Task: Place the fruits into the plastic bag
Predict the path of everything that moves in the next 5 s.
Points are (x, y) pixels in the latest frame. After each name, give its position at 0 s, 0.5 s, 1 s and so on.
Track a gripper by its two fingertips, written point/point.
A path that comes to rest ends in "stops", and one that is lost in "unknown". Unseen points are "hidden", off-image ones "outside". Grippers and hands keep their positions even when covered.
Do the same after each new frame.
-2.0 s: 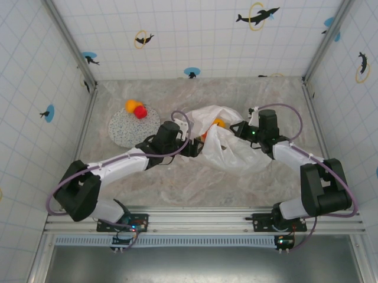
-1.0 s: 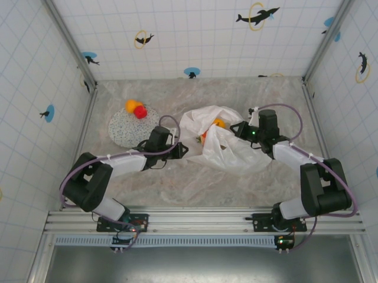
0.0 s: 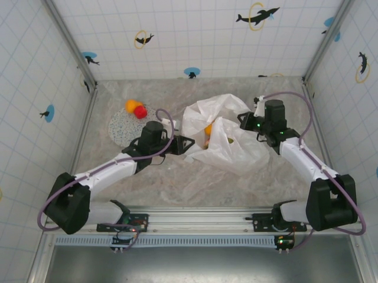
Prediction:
red apple: (140, 112) (140, 112) (140, 112) (140, 112) hidden hidden hidden hidden (195, 143) hidden hidden
robot's left gripper: (190, 141)/(194, 142) (162, 127)/(178, 127) (126, 121)/(144, 113) (128, 115)/(145, 106) (133, 115)/(147, 109) (137, 115)/(147, 110) (137, 126)/(147, 121) (168, 130)/(178, 130) (190, 144)/(199, 147) (202, 136)/(211, 138) (209, 131)/(219, 133)
robot's right gripper: (238, 116)/(238, 116) (237, 117)/(237, 117) (235, 118)/(235, 118) stops

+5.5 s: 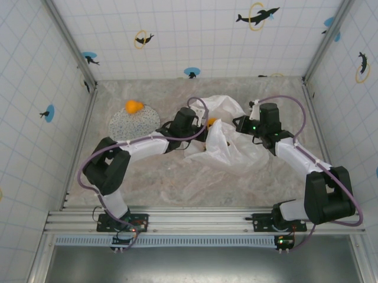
orange-yellow pear: (133, 106) (133, 106) (133, 106) (133, 106) (133, 106) (133, 106) (134, 107) (134, 108) (134, 112) (145, 118) (169, 124)
robot's left gripper: (206, 128)/(219, 131) (198, 133)/(212, 137) (189, 132)/(201, 136) (160, 115)/(175, 116) (125, 115)/(142, 106) (118, 110)/(133, 99) (123, 108)/(137, 97) (127, 110)/(139, 102) (128, 114)/(137, 107) (127, 117)/(136, 110) (168, 128)/(178, 127)

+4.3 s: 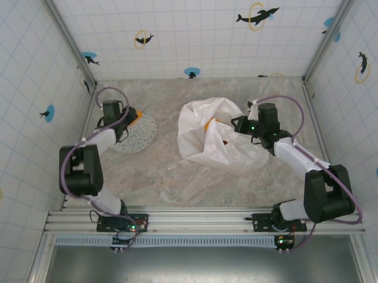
orange-yellow pear: (133, 117) (162, 121) (179, 128) (196, 136) hidden (224, 146) hidden hidden hidden hidden hidden
robot's left gripper: (125, 118)/(134, 110) (153, 119)/(162, 115) (184, 141)/(194, 140) (195, 134)/(207, 136) (205, 134)/(216, 137) (218, 136)/(228, 138) (222, 138)/(234, 141) (220, 139)/(233, 142) (201, 132)/(214, 134) (193, 132)/(205, 136) (175, 128)/(187, 131)

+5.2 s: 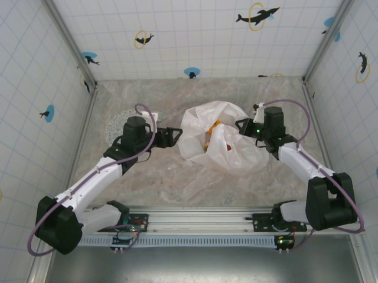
red apple: (228, 148) (228, 148) (227, 135) (227, 122) (226, 114) hidden hidden hidden hidden hidden hidden
white plastic bag: (223, 138) (223, 138) (223, 131) (223, 124) (221, 120) (216, 121) (212, 122) stops
round orange fruit: (214, 127) (214, 127) (211, 121) (208, 115) (207, 112) hidden hidden hidden hidden hidden hidden
robot's left gripper: (168, 130)/(181, 131) (182, 150)/(188, 150) (195, 117)/(195, 117) (200, 105)/(200, 105) (191, 108)/(198, 107) (169, 107)/(186, 107) (124, 126)/(145, 119) (101, 143)/(120, 132) (106, 152)/(125, 146) (111, 152)/(131, 147) (112, 150)/(131, 146)
robot's right gripper: (236, 122)/(236, 122) (236, 122)/(236, 122) (242, 108)/(242, 108) (248, 100)/(248, 100) (247, 103)/(249, 104) (246, 98)/(260, 100) (267, 93)/(289, 98) (270, 132)/(291, 139) (266, 148)/(286, 152) (265, 146)/(286, 150) (264, 145)/(285, 148)

